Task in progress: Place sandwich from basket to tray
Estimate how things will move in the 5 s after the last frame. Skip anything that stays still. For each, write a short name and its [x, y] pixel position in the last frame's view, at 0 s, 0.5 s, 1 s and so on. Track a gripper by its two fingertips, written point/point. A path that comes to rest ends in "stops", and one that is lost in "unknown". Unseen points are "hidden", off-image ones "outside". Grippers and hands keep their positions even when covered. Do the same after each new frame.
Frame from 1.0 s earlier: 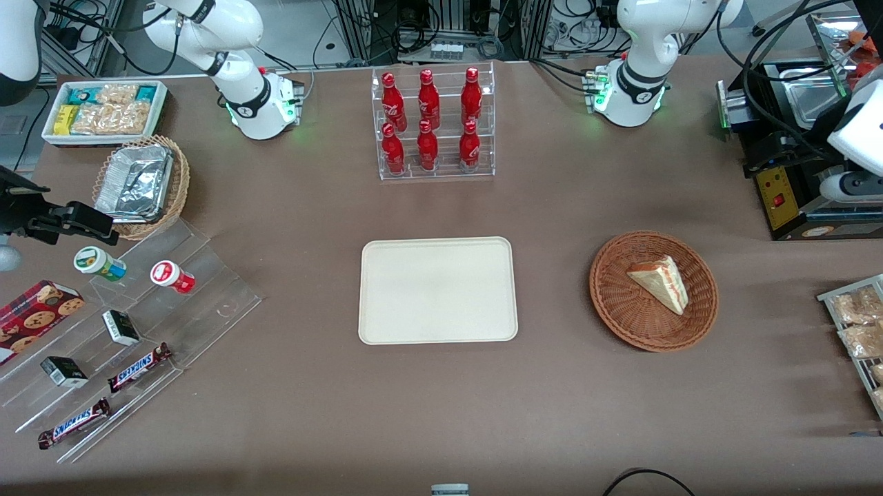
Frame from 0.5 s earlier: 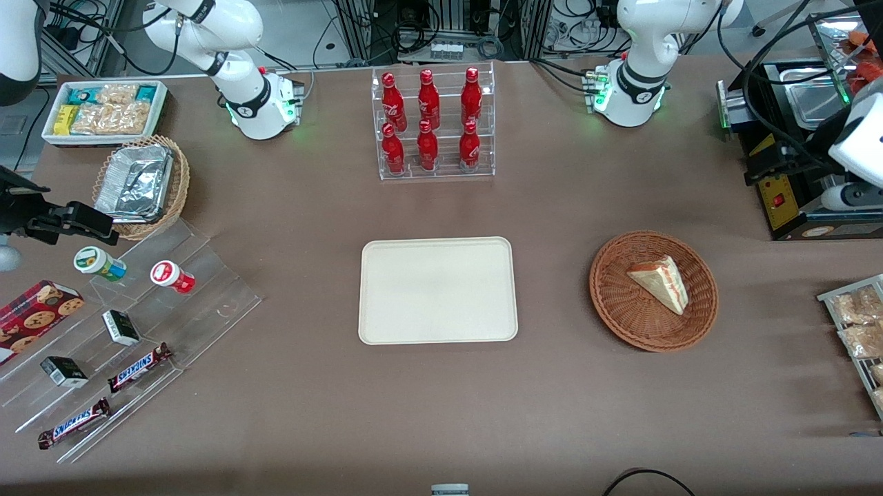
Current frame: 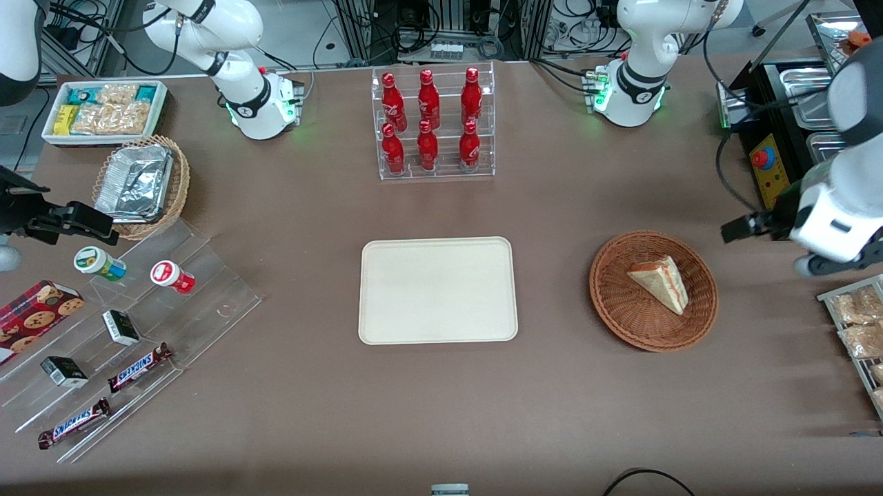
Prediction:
triangular sandwich: [661, 282] [661, 282] [661, 282] [661, 282] [661, 282] [661, 282] [661, 282] [665, 285] [628, 288] [555, 290] [507, 290]
gripper: [727, 236]/[777, 223] [698, 272]/[734, 249] [678, 283]/[704, 255] [662, 285]/[684, 256] [659, 280]/[680, 250] [656, 282]/[677, 253] [654, 285]/[668, 264] [660, 283]/[667, 274] [640, 276]/[646, 271] [551, 261]/[558, 258] [476, 275]/[483, 274]

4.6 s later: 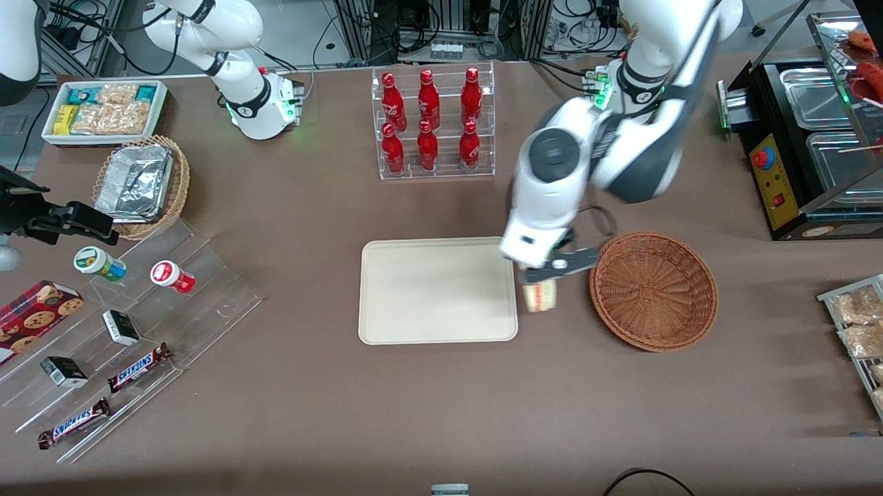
triangular sandwich: [539, 291] [498, 290] [456, 290] [435, 283] stops
gripper: [529, 261]/[537, 258] [465, 276]/[472, 276] [445, 270]/[451, 270] [433, 268]/[439, 266] [430, 270]/[442, 268] [415, 275]/[451, 268] [461, 275]/[503, 259] [576, 265]/[624, 243] [712, 228]/[768, 214] [756, 184]/[813, 180] [748, 164]/[806, 165]

